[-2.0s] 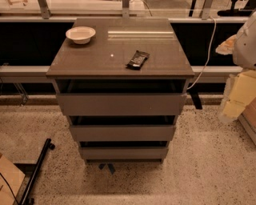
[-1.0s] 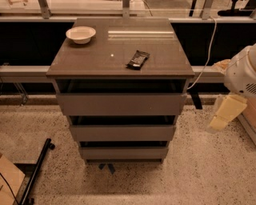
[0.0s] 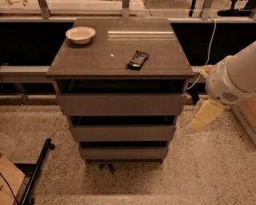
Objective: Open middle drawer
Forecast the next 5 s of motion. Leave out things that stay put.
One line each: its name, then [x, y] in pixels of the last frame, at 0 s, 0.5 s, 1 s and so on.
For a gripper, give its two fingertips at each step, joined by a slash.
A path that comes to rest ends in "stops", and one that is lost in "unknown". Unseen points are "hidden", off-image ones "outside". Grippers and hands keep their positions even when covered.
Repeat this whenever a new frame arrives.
robot gripper: [191, 129]/[201, 68] [165, 140]/[177, 87] [146, 145]/[163, 103] [143, 146]/[163, 107] [139, 150]/[160, 115] [136, 150]/[156, 118] [134, 149]/[153, 122] [136, 143]/[156, 120] [137, 142]/[156, 119] [136, 137]/[152, 120] [139, 131]/[146, 123]

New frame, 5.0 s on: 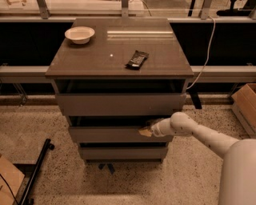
robot gripper: [139, 131]/[146, 123] [139, 134]/[144, 125] [138, 134]/[144, 125] [138, 134]/[144, 125] [136, 136]/[145, 124] [136, 149]/[151, 127] [143, 160]/[154, 137] [146, 161]/[153, 144] [139, 160]/[147, 144] [140, 155]/[152, 132] [142, 151]/[156, 120]

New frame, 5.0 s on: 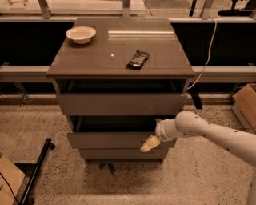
grey drawer: [122, 133] [122, 133] [122, 135] [122, 136] [122, 136] [122, 137] [122, 138] [122, 139] [122, 142] [122, 143] [122, 145]
robot gripper: [142, 151]/[156, 120] [147, 146]/[160, 124] [152, 144]/[160, 131] [154, 143]/[159, 134] [154, 143]/[159, 134] [154, 144]/[159, 135] [155, 147]/[159, 138] [154, 151]/[159, 140] [158, 154]/[160, 146] [158, 156]/[160, 148] [160, 161]/[162, 152]

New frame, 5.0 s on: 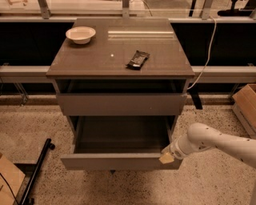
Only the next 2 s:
robot gripper: [160, 161]/[162, 152] [161, 164]/[163, 156] [161, 167]/[162, 159] [161, 167]/[163, 159] [159, 168]/[163, 159]

